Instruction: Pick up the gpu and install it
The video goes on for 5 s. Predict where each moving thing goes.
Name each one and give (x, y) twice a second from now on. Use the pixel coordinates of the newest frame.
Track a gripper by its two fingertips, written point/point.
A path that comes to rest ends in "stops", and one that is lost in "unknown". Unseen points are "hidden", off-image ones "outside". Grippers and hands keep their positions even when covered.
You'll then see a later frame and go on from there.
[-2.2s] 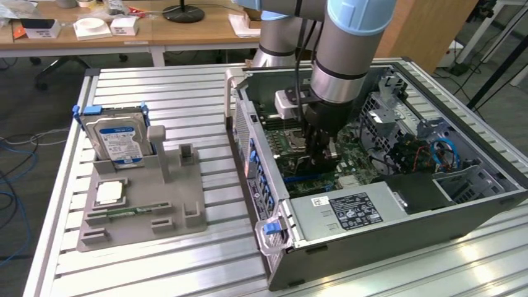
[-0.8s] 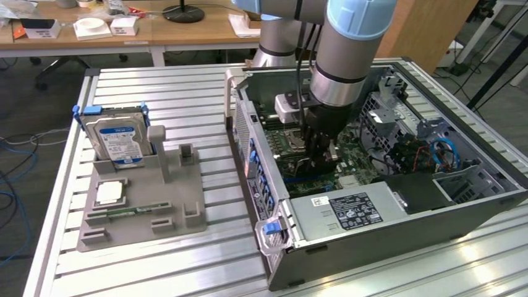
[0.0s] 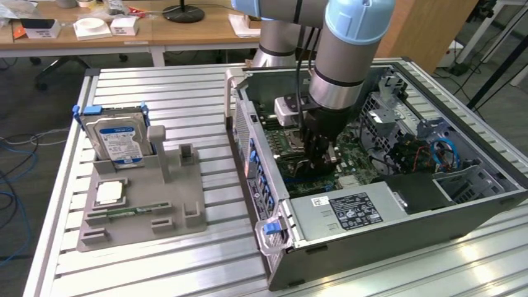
gripper: (307, 166)/(309, 172) (306, 167)/(309, 173) (306, 167)/(309, 173) (306, 166)/(309, 173) (305, 163)/(311, 176) (305, 159)/(312, 175) (307, 152)/(314, 168) (307, 151)/(315, 167) (309, 155)/(312, 163) (310, 158)/(311, 160) (310, 159)/(310, 159)

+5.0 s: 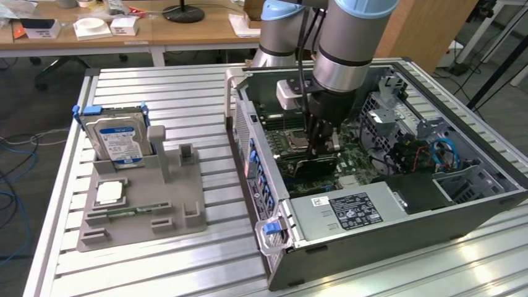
gripper: (310, 159)/(310, 159) (310, 159)/(310, 159) (310, 160)/(310, 160) (310, 161)/(310, 162) (309, 158)/(309, 158) (302, 156)/(302, 156) (291, 157)/(291, 158) (287, 154)/(287, 155) (283, 150)/(283, 150) (276, 150)/(276, 151) (275, 150)/(275, 150)

